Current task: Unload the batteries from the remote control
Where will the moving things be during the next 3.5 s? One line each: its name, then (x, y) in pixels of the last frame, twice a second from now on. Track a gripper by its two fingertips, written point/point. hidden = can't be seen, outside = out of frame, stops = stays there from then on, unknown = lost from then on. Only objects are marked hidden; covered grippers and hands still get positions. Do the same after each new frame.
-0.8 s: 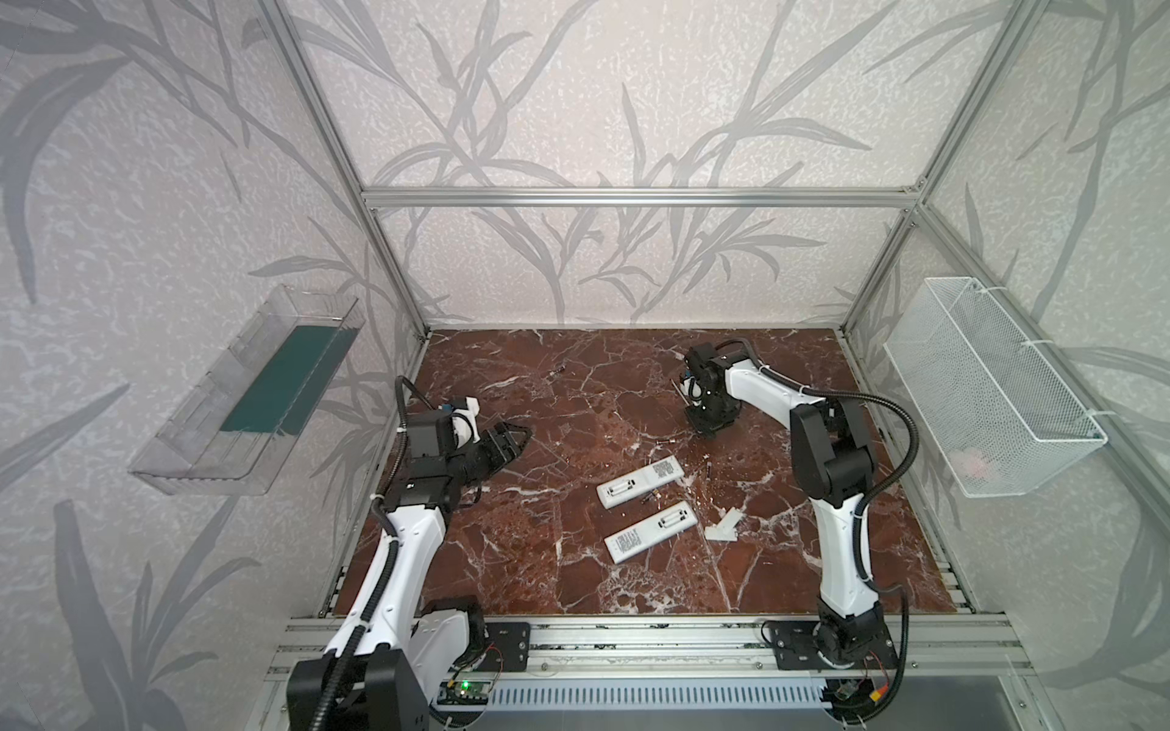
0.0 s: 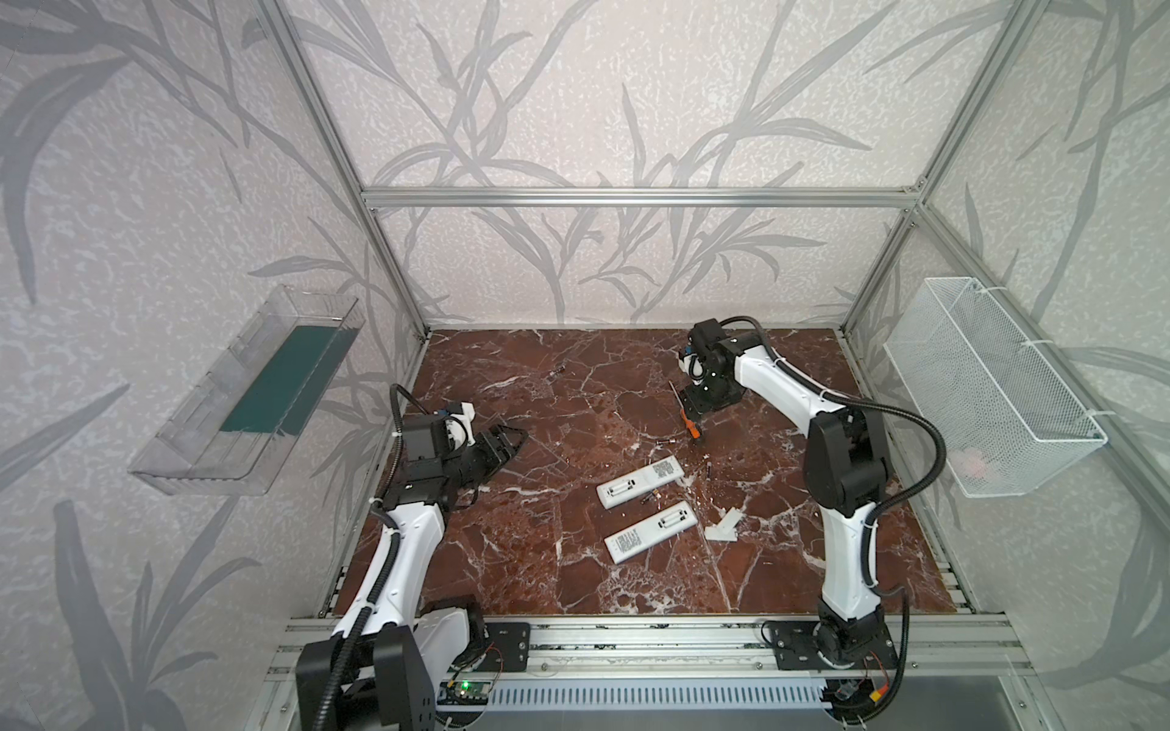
robot's left gripper: (507, 448)/(524, 432) (504, 446)/(521, 430) (489, 445)/(513, 429) (470, 448)/(499, 424) (437, 432)/(480, 416) (451, 433)/(493, 423) (467, 427)/(508, 423) (466, 423)/(508, 419)
robot's right gripper: (688, 414)/(714, 403) (697, 395)/(730, 382) (733, 413)/(771, 403) (744, 417)/(786, 408) (742, 430)/(784, 421) stops

